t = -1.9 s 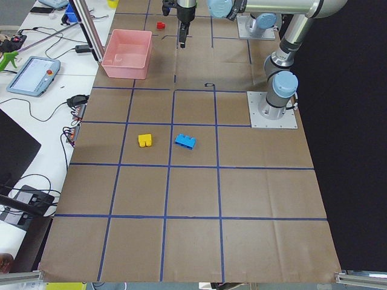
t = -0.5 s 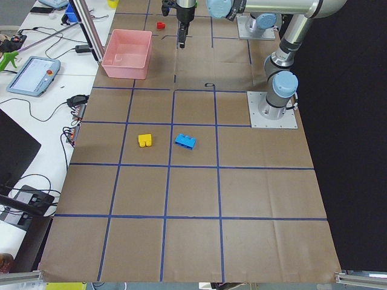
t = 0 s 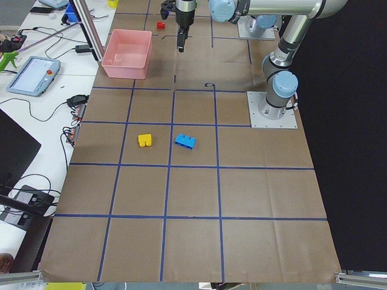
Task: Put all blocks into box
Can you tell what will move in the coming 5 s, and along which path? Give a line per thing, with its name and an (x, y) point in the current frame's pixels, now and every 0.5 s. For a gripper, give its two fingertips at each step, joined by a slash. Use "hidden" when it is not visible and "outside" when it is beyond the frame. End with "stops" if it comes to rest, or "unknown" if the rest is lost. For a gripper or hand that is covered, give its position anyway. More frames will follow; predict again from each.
robot's left gripper: (181, 53)/(185, 40) (180, 76)/(185, 62) (193, 111)/(199, 95) (198, 127)/(203, 111) (192, 137)/(198, 122) (181, 138)/(188, 124) (176, 144)/(184, 130) (178, 145)/(185, 131) stops
robot's right gripper: outside outside outside outside outside outside outside outside (190, 3)/outside (191, 7)/(192, 0) (192, 7)/(193, 1)

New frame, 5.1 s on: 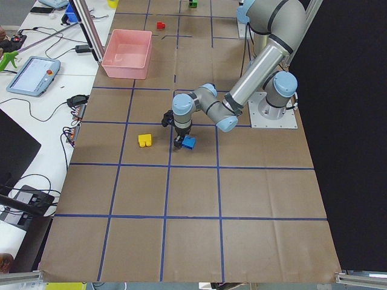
blue block: (185, 141) (185, 142) (182, 137) (170, 120) (158, 103) (148, 81) (138, 56) (131, 46) (128, 52) (127, 58) (127, 64)
robot's left gripper: (180, 146)/(187, 134) (181, 145)/(186, 136) (181, 145)/(186, 137) (175, 142)/(180, 134) (158, 116)/(165, 107) (137, 79)/(142, 70) (132, 52)/(133, 43) (128, 48)/(128, 41) (125, 56)/(126, 48) (123, 54)/(124, 43) (118, 50)/(121, 38)
robot's right gripper: (192, 7)/(193, 1) (193, 6)/outside (193, 6)/(194, 0) (193, 6)/(194, 1) (193, 6)/(194, 2) (193, 4)/outside outside outside outside outside outside

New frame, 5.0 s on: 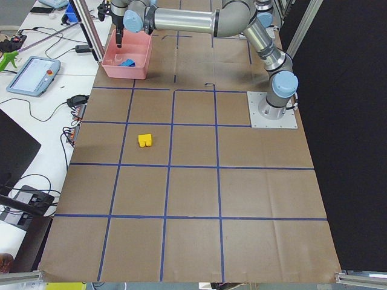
yellow block: (145, 140) (145, 140) (145, 140) (145, 140) (145, 140) (144, 140) (144, 141) (144, 141) (143, 139) (138, 111) (132, 83)
green block: hidden hidden (136, 28) (134, 45) (133, 57) stops
robot's left gripper: (119, 49)/(121, 37) (115, 78)/(118, 65) (125, 120)/(125, 104) (135, 135)/(134, 119) (143, 142)/(143, 127) (145, 147)/(145, 132) (145, 148)/(145, 134) (147, 149)/(146, 138) (145, 148)/(145, 139) (141, 136)/(141, 125) (128, 96)/(130, 86)
robot's right gripper: outside (147, 14)/(146, 10) (133, 34)/(133, 30) (132, 41)/(131, 35) (131, 37)/(130, 30) (135, 19)/(133, 11) outside (159, 4)/outside (168, 21)/(167, 12) (169, 26)/(168, 18) (166, 26)/(166, 18)

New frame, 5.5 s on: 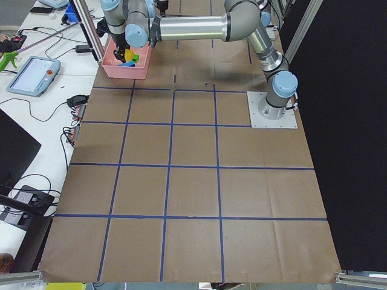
red block: hidden hidden (161, 25) hidden hidden hidden (149, 9) (141, 19) (135, 30) (139, 48) (140, 51)
robot's left gripper: (125, 64)/(129, 55) (124, 51)/(130, 44) (122, 57)/(127, 50) (121, 56)/(127, 47) (115, 52)/(121, 42) (117, 60)/(122, 48) (148, 57)/(149, 44) (167, 48)/(167, 35) (175, 47)/(176, 35) stops
robot's right gripper: (165, 29)/(164, 21) (164, 30)/(164, 23) (164, 30)/(164, 23) (163, 30)/(163, 23) (163, 30)/(163, 26) (161, 24)/(161, 21) (154, 9)/(154, 6) (145, 18)/(146, 16) (135, 37)/(136, 34) (133, 41)/(135, 37) (131, 36)/(134, 30)

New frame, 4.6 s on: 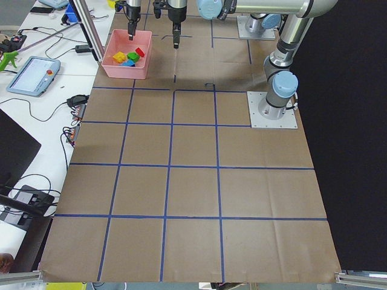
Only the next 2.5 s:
robot's right gripper: (132, 40)/(135, 35) (132, 31)/(134, 25) (148, 6)/outside outside outside outside

